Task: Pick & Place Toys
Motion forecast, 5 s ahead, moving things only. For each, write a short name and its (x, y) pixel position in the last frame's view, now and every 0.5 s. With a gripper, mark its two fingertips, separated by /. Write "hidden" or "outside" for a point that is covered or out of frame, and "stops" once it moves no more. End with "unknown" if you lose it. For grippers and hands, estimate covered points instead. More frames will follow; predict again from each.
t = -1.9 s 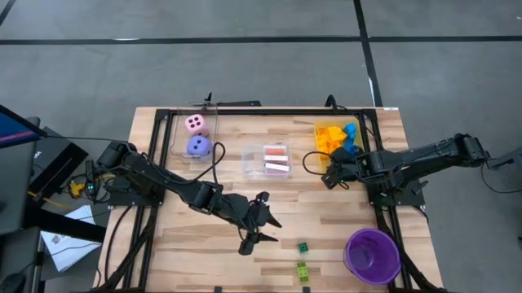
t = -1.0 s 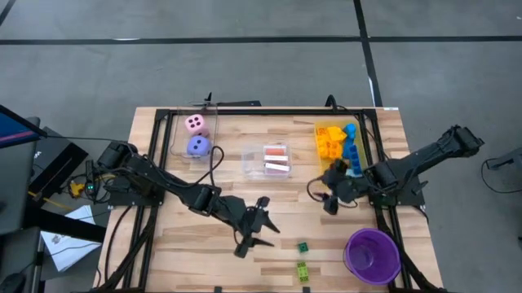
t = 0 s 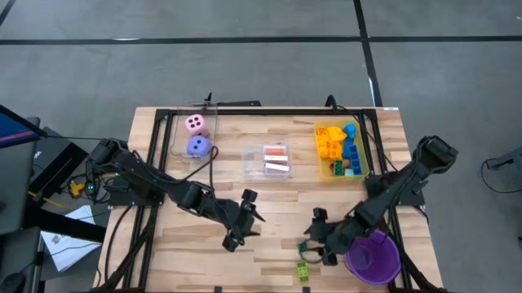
dark green toy brick: (303, 247) hidden hidden hidden hidden (327, 175) hidden hidden hidden hidden hidden
robot's right gripper: (307, 248)/(305, 233) (304, 253)/(302, 238) (304, 253)/(302, 239) (302, 251)/(301, 243) (299, 244)/(299, 236) (311, 202)/(314, 194) (332, 162)/(338, 156) (345, 153)/(352, 150) (343, 155)/(350, 152) stops

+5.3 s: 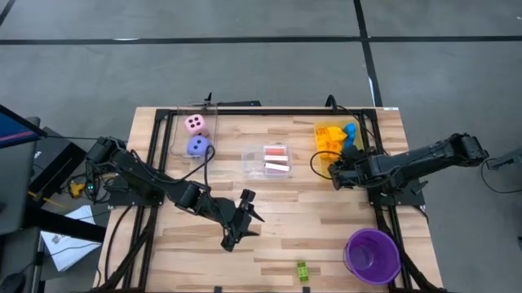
robot's left gripper: (264, 222)/(259, 234) (264, 222)/(259, 234) (264, 222)/(259, 234) (265, 222)/(260, 234) (264, 220)/(260, 232) (241, 174)/(243, 187) (229, 142)/(235, 154) stops
robot's right gripper: (340, 156)/(349, 152) (335, 161)/(345, 154) (310, 214)/(310, 201) (302, 242)/(301, 228) (293, 255)/(301, 239) (298, 267)/(312, 253) (294, 271)/(311, 262) (296, 273)/(313, 265) (297, 273)/(312, 265) (296, 275)/(310, 267) (298, 274)/(308, 267)

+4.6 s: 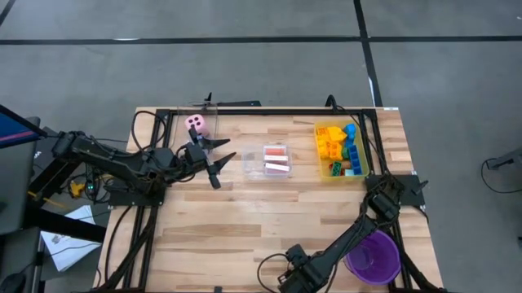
lime green toy brick: hidden hidden hidden hidden hidden (314, 187) (328, 171) (342, 155) (346, 148) hidden hidden
robot's right gripper: (296, 275)/(310, 267) (298, 274)/(307, 268) (301, 268)/(307, 263) (303, 251)/(310, 246) (307, 223)/(314, 218) (306, 186)/(313, 180) (328, 167)/(335, 163) (340, 156)/(347, 153) (339, 151)/(346, 149) (341, 147)/(348, 145) (340, 144)/(346, 143)

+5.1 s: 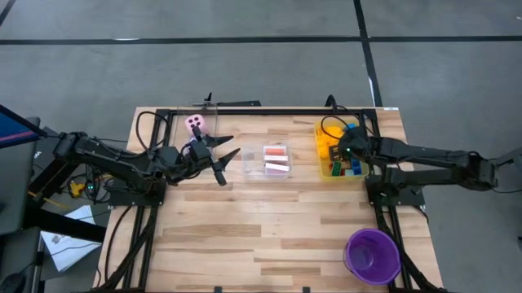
robot's left gripper: (235, 137)/(241, 148) (235, 137)/(241, 148) (235, 137)/(241, 148) (235, 137)/(241, 148) (235, 138)/(241, 149) (239, 146)/(243, 157) (239, 148)/(244, 159) (239, 150)/(243, 161) (241, 155)/(244, 167) (235, 156)/(238, 167) (212, 158)/(214, 169)
robot's right gripper: (340, 144)/(346, 143) (339, 148)/(346, 146) (338, 147)/(347, 145) (335, 146)/(346, 142) (315, 177)/(319, 166) (320, 176)/(325, 164) (325, 181)/(326, 170) (331, 194)/(327, 181) (329, 186)/(326, 174) (328, 183)/(326, 171) (328, 179)/(326, 167)

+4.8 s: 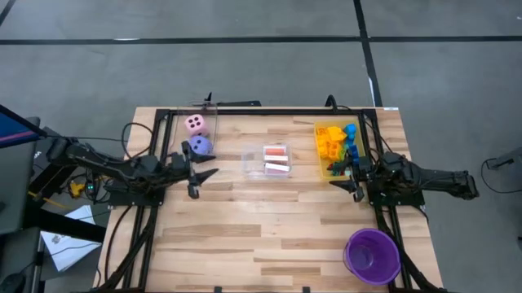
robot's left gripper: (218, 156)/(220, 167) (210, 162)/(211, 173) (210, 165)/(211, 176) (212, 170)/(212, 181) (206, 173)/(205, 184) (204, 164)/(205, 176) (205, 161)/(206, 171) (208, 164)/(210, 175) stops

